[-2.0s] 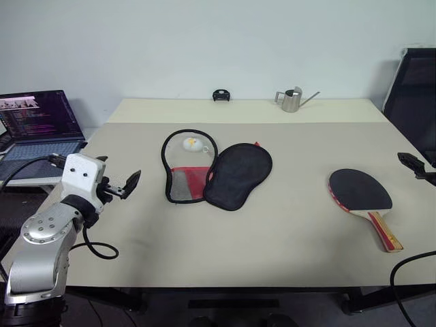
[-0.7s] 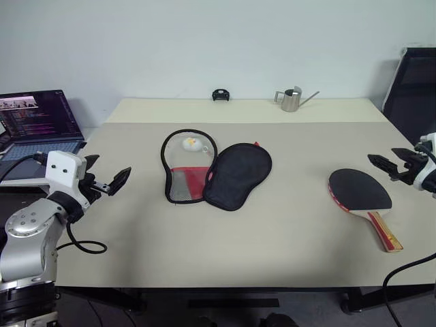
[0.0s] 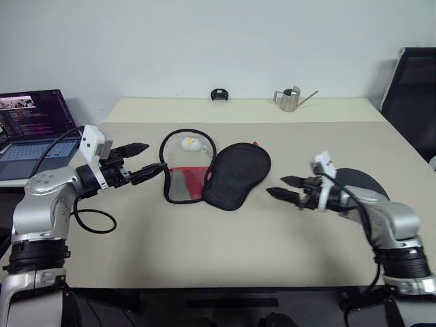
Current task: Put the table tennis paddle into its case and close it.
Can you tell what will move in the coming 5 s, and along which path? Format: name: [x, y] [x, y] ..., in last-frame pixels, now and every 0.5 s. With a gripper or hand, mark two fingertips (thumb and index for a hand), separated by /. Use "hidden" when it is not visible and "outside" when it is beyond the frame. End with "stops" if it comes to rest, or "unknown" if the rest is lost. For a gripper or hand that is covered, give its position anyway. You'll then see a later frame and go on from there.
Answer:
red and black paddle case: [213, 171] [211, 171] [208, 171] [208, 170] [213, 176] [230, 183] [240, 184] [243, 182] [247, 180] [250, 177] [250, 177]
white plush zipper charm: [193, 144] [189, 144] [187, 144] [187, 144] [189, 146] [200, 152] [209, 155] [210, 155] stops
left gripper: [149, 146]/[167, 165] [159, 156]/[174, 176] [164, 164]/[177, 184] [164, 165]/[178, 185] [164, 167]/[178, 187] [167, 168]/[181, 189] [189, 172]/[198, 198] [196, 172]/[204, 197] [199, 173]/[208, 198] [203, 173]/[211, 199] [211, 173]/[218, 200]
right gripper: [266, 189]/[280, 178] [242, 195]/[256, 185] [224, 199]/[235, 190] [224, 198]/[231, 192] [236, 201]/[240, 196] [258, 209]/[261, 205] [272, 210]/[275, 206] [277, 205]/[281, 201] [284, 198]/[288, 194] [292, 192]/[295, 188] [313, 196]/[324, 189]

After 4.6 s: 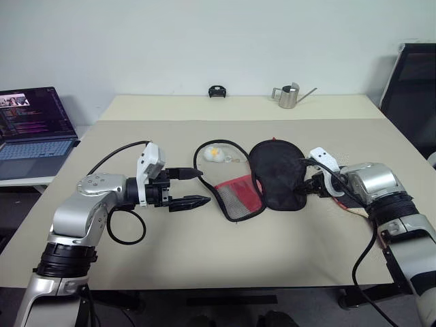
table tennis paddle: [361, 200] [361, 200] [361, 200] [361, 200] [360, 200] [354, 195] [345, 170] [310, 167] [275, 165] [276, 168] [277, 168]
left gripper: [203, 173]/[211, 199] [213, 173]/[219, 200] [222, 174]/[227, 201] [226, 174]/[230, 201] [225, 172]/[229, 199] [220, 171]/[225, 197] [204, 170]/[211, 196] stops
right gripper: [293, 191]/[298, 184] [318, 197]/[330, 190] [343, 202]/[363, 197] [355, 211]/[378, 207] [358, 219]/[379, 215] [356, 215]/[371, 210] [346, 192]/[361, 189] [310, 188]/[324, 185] [274, 184]/[287, 181] [275, 187]/[289, 184] [273, 188]/[291, 184]

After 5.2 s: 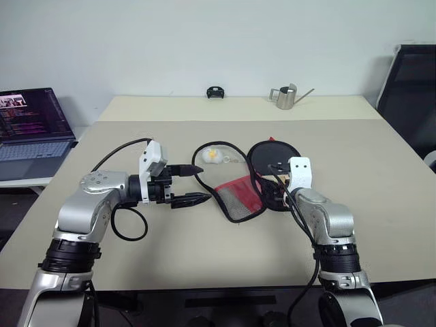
red and black paddle case: [250, 177] [250, 177] [250, 177] [251, 177] [257, 178] [262, 176] [275, 171] [283, 173] [282, 175] [279, 175] [275, 174]
left gripper: [204, 170]/[212, 196] [193, 174]/[205, 196] [183, 179]/[198, 197] [182, 178]/[199, 194] [196, 173]/[212, 188] [213, 169]/[229, 183] [243, 161]/[259, 177] [261, 151]/[275, 171] [248, 149]/[261, 170] [227, 150]/[237, 172] [221, 146]/[231, 171]
right gripper: [271, 189]/[292, 183] [278, 185]/[297, 173] [284, 182]/[302, 162] [290, 179]/[306, 154] [292, 180]/[308, 156] [294, 180]/[311, 156] [300, 181]/[317, 158] [304, 180]/[323, 161] [300, 179]/[320, 162] [292, 179]/[312, 164] [284, 181]/[302, 166]

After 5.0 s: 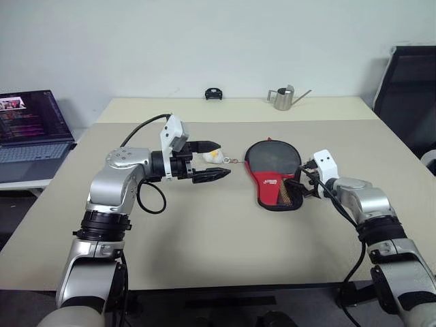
table tennis paddle: [275, 168] [269, 168] [268, 168] [261, 176] [258, 189] [263, 208] [266, 216] [267, 219] stops
red and black paddle case: [275, 174] [269, 173] [267, 173] [261, 183] [258, 196] [263, 218] [266, 226] [267, 230] stops
white plush zipper charm: [213, 156] [207, 158] [207, 159] [208, 157] [211, 157] [220, 168] [222, 173] stops
left gripper: [221, 146]/[231, 171] [218, 146]/[228, 171] [202, 158]/[213, 182] [199, 183]/[205, 209] [200, 202]/[201, 233] [205, 213]/[204, 247] [207, 216]/[205, 250] [208, 216]/[206, 250] [209, 207]/[210, 238] [202, 185]/[211, 210] [194, 171]/[207, 193]
right gripper: [284, 181]/[302, 166] [277, 181]/[292, 171] [277, 183]/[282, 180] [270, 193]/[275, 190] [267, 206]/[271, 202] [273, 230]/[276, 225] [277, 237]/[280, 232] [281, 240]/[286, 235] [285, 235]/[297, 227] [270, 224]/[285, 208] [248, 215]/[263, 197]

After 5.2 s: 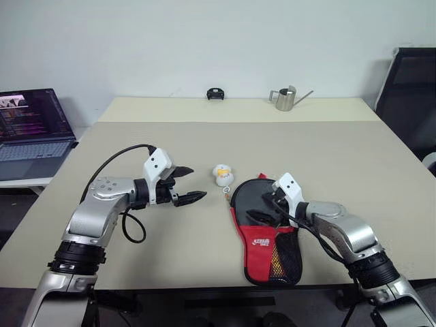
white plush zipper charm: [223, 175] [223, 175] [223, 175] [224, 175] [230, 173] [236, 167] [239, 168] [240, 161] hidden hidden hidden
white VR controller: hidden hidden hidden hidden hidden hidden hidden hidden [52, 140] [66, 168] [58, 183]
left gripper: [194, 171]/[207, 193] [203, 151]/[220, 166] [212, 162]/[229, 177] [221, 170]/[234, 182] [230, 170]/[236, 178] [234, 165]/[241, 172] [237, 166]/[244, 173] [241, 157]/[247, 163] [252, 157]/[259, 163] [268, 164]/[275, 170] [270, 175]/[277, 181]
right gripper: [246, 212]/[262, 196] [243, 213]/[258, 196] [240, 211]/[256, 195] [239, 209]/[256, 194] [240, 206]/[258, 193] [240, 205]/[260, 192] [240, 206]/[260, 194] [240, 213]/[261, 201] [240, 222]/[261, 210] [239, 225]/[260, 212] [238, 225]/[258, 213]
human hand on the left: outside outside outside outside outside outside outside outside [58, 116]/[69, 134] [80, 147]/[87, 163] [76, 161]/[89, 178]

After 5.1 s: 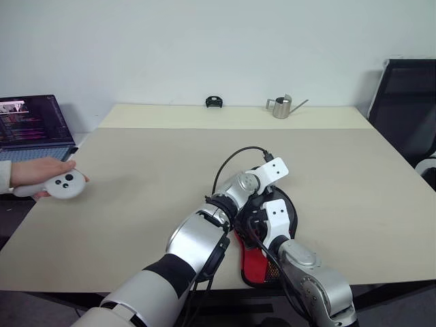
white plush zipper charm: hidden [264, 171] [273, 174] [276, 172] [275, 170] [274, 170] [273, 170] [272, 169] [272, 169] [286, 167] [298, 166]
left gripper: [270, 177]/[277, 183] [243, 155]/[264, 168] [198, 143]/[216, 160] [233, 163]/[246, 184] [262, 184]/[271, 209] [268, 194]/[276, 220] [267, 194]/[275, 218] [266, 194]/[275, 218] [266, 194]/[275, 219] [268, 195]/[278, 219] [270, 195]/[281, 219]
right gripper: [238, 225]/[258, 213] [232, 221]/[253, 207] [241, 222]/[261, 208] [276, 214]/[294, 200] [299, 199]/[318, 185] [292, 178]/[312, 168] [269, 160]/[288, 154] [262, 166]/[280, 158] [259, 170]/[271, 163] [274, 169]/[285, 162] [286, 168]/[296, 161]

